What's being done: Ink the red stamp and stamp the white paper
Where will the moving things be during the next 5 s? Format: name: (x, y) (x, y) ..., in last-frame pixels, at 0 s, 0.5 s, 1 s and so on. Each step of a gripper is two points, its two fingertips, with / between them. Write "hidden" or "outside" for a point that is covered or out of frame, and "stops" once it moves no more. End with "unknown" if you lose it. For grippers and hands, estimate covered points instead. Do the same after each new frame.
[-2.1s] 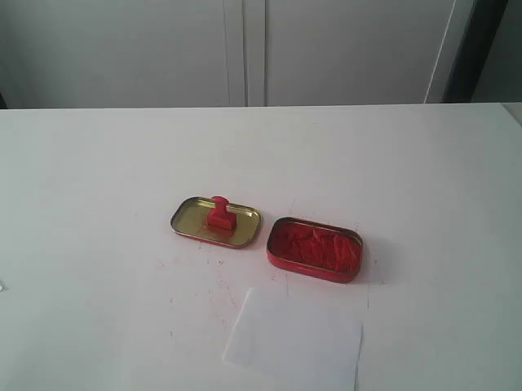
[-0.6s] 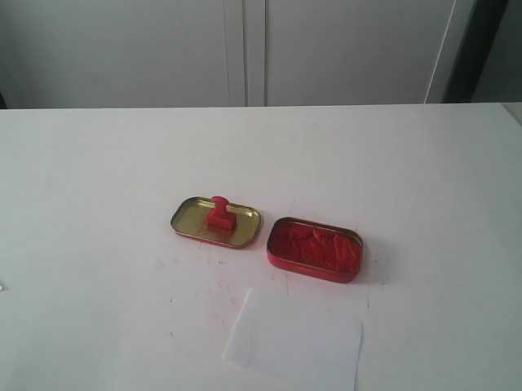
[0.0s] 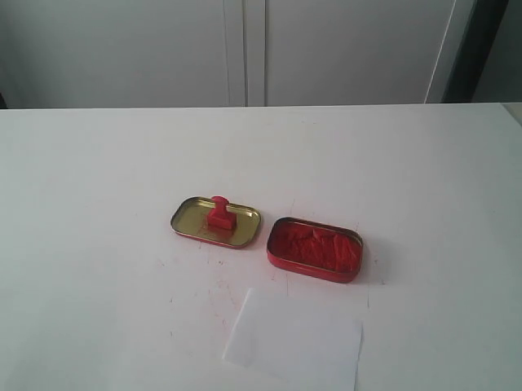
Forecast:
robot's right gripper: outside outside outside outside (498, 171)/(498, 171) (436, 154)/(436, 154) (358, 145)/(358, 145) (281, 146)/(281, 146) (230, 167)/(230, 167) (214, 196)/(223, 185) (209, 204)/(224, 183)

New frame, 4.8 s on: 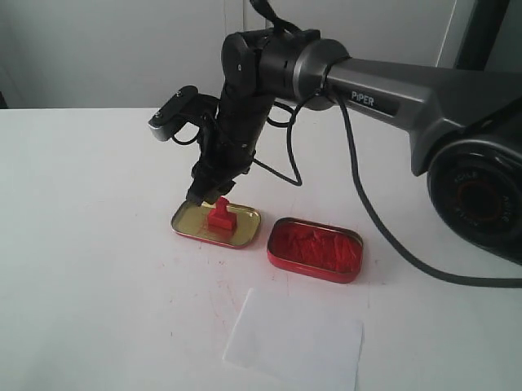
red stamp: (221, 215) (221, 215) (221, 215) (223, 216) (224, 217) (226, 209) (228, 200) (232, 195) (247, 205) (283, 210) (325, 219)
robot's right gripper: (208, 201)/(223, 181) (209, 206)/(224, 186) (213, 219)/(228, 198) (217, 217)/(228, 201) (219, 213)/(223, 208) (219, 200)/(224, 195) (229, 187)/(236, 183) (228, 199)/(236, 196) (239, 201)/(247, 198) (271, 209)/(279, 205) (333, 219)/(342, 216)

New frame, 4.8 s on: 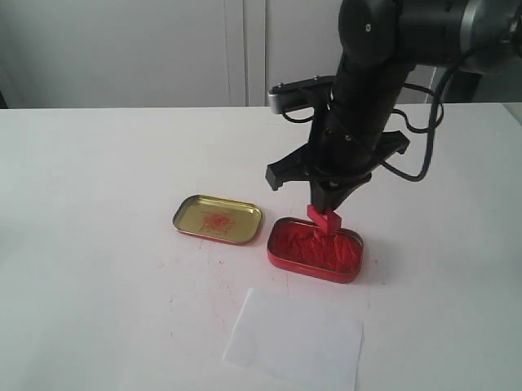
red stamp: (325, 214) (326, 225) (328, 237) (328, 243) (326, 243) (325, 243) (328, 240) (334, 236) (333, 233) (329, 228) (323, 227)
red ink tin: (315, 250) (315, 250) (315, 250) (315, 250) (315, 250) (315, 250) (318, 248) (322, 245) (320, 243) (317, 240) (315, 244)
robot's right gripper: (317, 210)/(325, 208) (335, 224)/(343, 221) (325, 234)/(332, 231) (319, 240)/(326, 238) (319, 251)/(326, 248) (319, 252)/(326, 250) (323, 248)/(331, 245) (325, 234)/(332, 231) (324, 230)/(331, 228) (320, 229)/(328, 226) (318, 227)/(326, 225)

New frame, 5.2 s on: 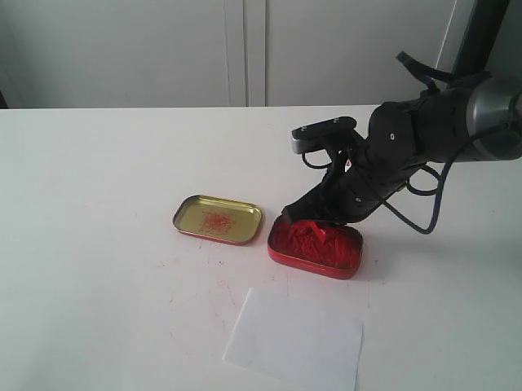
red stamp: (321, 227) (328, 221) (325, 250) (296, 302) (290, 327) (297, 335) (299, 339) (295, 332) (293, 328) stops
white paper: (296, 340) (296, 340) (296, 340) (296, 340) (296, 340) (296, 340) (295, 340) (292, 335) (290, 332) stops
robot's right gripper: (317, 224)/(325, 222) (321, 218)/(329, 216) (319, 243)/(327, 241) (285, 298)/(294, 293) (284, 315)/(294, 311) (282, 325)/(293, 321) (289, 328)/(299, 324) (288, 327)/(297, 323) (286, 330)/(296, 326) (284, 329)/(293, 325) (282, 326)/(291, 322)

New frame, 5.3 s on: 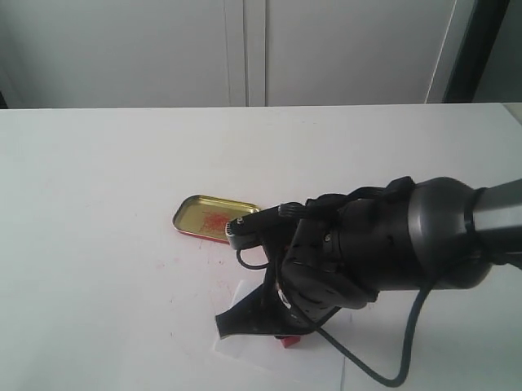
red stamp: (289, 332) (288, 327) (287, 322) (287, 319) (283, 317) (279, 314) (279, 314) (282, 311) (279, 312) (275, 314) (275, 303)
white paper: (285, 334) (285, 329) (284, 324) (283, 321) (280, 319) (276, 317) (276, 317) (279, 314) (275, 316) (272, 319) (270, 320)
robot's right gripper: (279, 323)/(289, 320) (279, 309)/(289, 307) (280, 305)/(289, 302) (279, 305)/(289, 302) (276, 303)/(286, 301) (270, 301)/(280, 298) (270, 301)/(280, 298) (274, 298)/(283, 295) (270, 289)/(280, 288) (268, 305)/(278, 304) (265, 302)/(275, 302)

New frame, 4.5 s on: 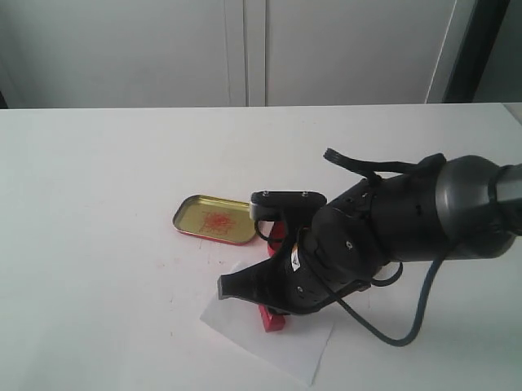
red stamp: (275, 314) (275, 303) (274, 293) (274, 285) (267, 279) (242, 264) (212, 263) (192, 271) (171, 279) (169, 276) (176, 269)
robot's right gripper: (268, 305)/(278, 304) (265, 302)/(275, 302) (266, 277)/(276, 277) (269, 277)/(279, 277) (261, 273)/(271, 274) (241, 263)/(250, 265) (202, 258)/(211, 260) (166, 271)/(174, 273) (159, 273)/(167, 276) (164, 264)/(183, 270) (176, 257)/(197, 262)

